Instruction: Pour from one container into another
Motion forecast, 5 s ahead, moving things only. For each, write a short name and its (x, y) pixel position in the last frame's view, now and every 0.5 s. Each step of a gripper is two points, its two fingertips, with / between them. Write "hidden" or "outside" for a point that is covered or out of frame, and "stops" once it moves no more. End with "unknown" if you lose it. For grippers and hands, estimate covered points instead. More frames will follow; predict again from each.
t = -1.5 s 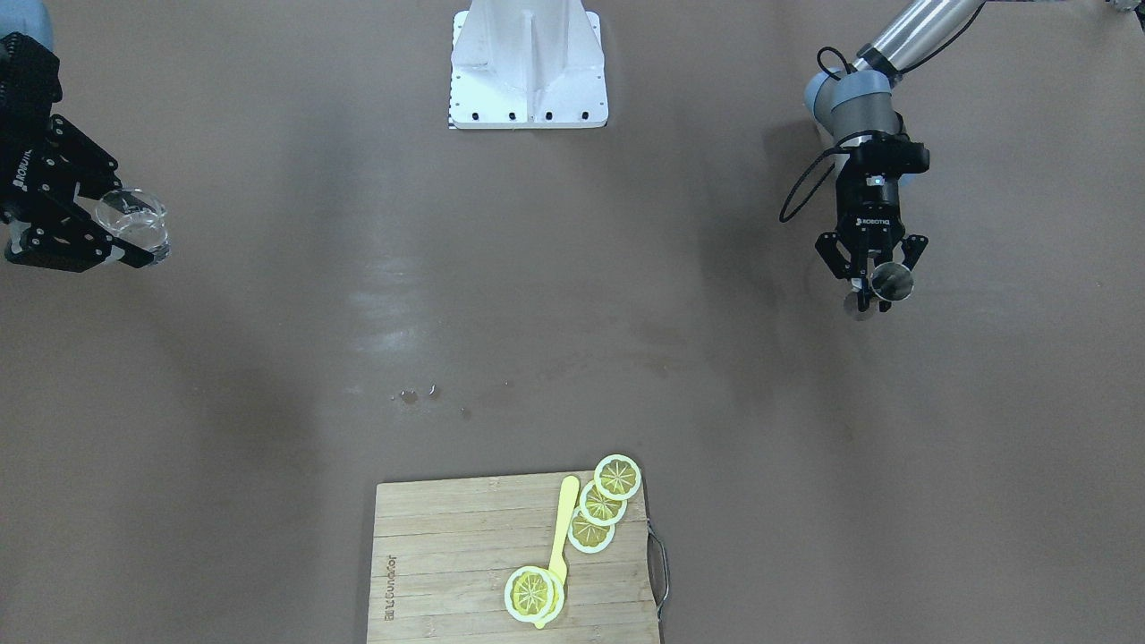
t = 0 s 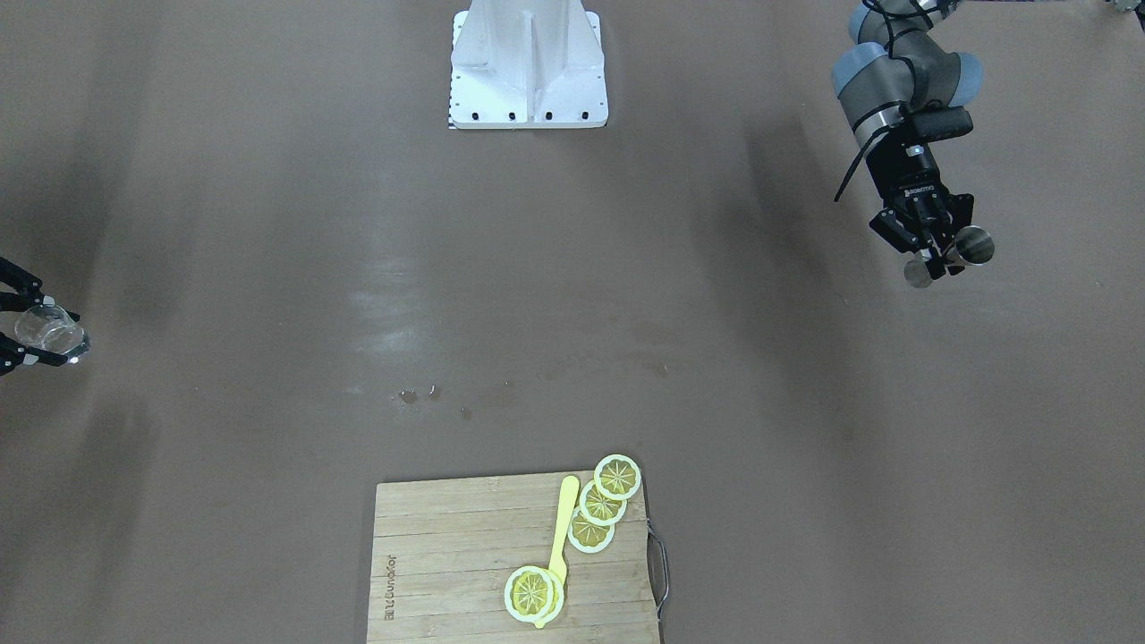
small clear glass cup: (52, 333) (57, 354) (62, 376) (78, 382) (101, 375) (109, 373) (115, 370) (121, 367) stops
steel double-cone jigger: (950, 256) (950, 252) (950, 249) (941, 249) (924, 253) (921, 257) (916, 258) stops
robot's left gripper: (958, 274)/(943, 278) (962, 264)/(948, 268) (963, 263)/(949, 267) (961, 265)/(946, 269) (934, 268)/(920, 272) (930, 272)/(917, 275) (924, 275)/(910, 278) (932, 267)/(890, 275) (931, 252)/(872, 260) (946, 239)/(883, 245) (946, 226)/(882, 229)
robot's right gripper: (78, 323)/(68, 359) (77, 337)/(66, 369) (88, 368)/(75, 399) (97, 383)/(85, 415) (123, 370)/(113, 401) (125, 365)/(116, 396) (134, 354)/(127, 385) (136, 350)/(130, 381) (139, 349)/(132, 380) (136, 330)/(122, 385) (146, 332)/(132, 392)

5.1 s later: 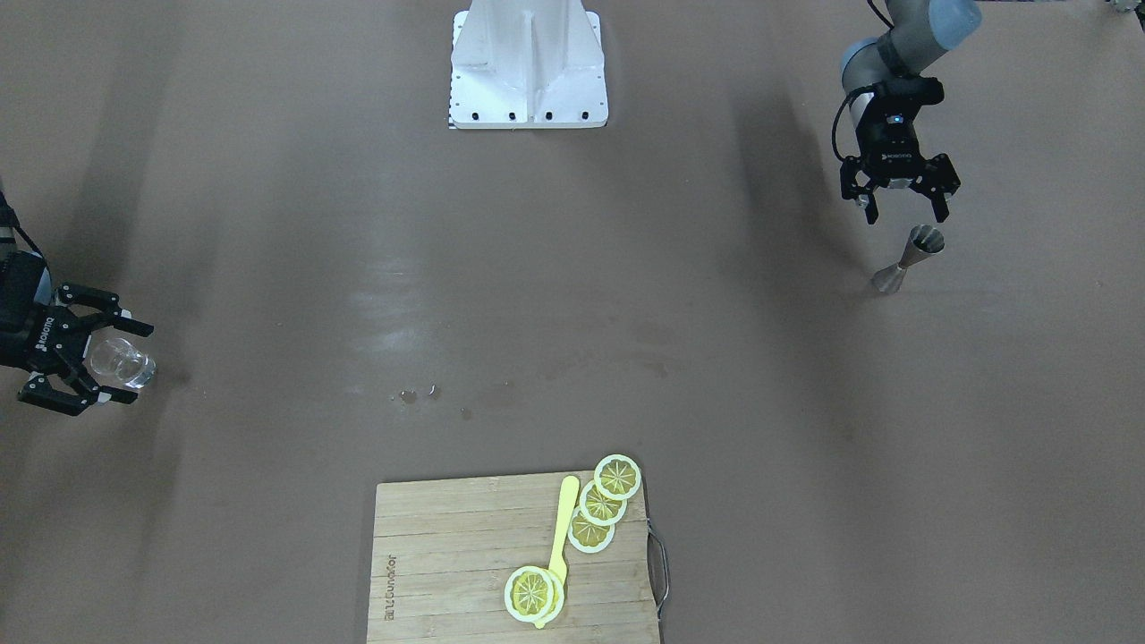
robot's left gripper: (942, 220)/(877, 222) (892, 184)/(827, 178) (791, 166)/(726, 160) (733, 155)/(665, 159) (705, 162)/(636, 152) (745, 227)/(675, 207) (950, 267)/(881, 266) (1102, 226)/(1054, 252) outside/(1133, 193) outside outside
robot's right gripper: (153, 335)/(138, 396) (180, 370)/(146, 440) (124, 449)/(50, 526) outside outside outside outside outside outside stops

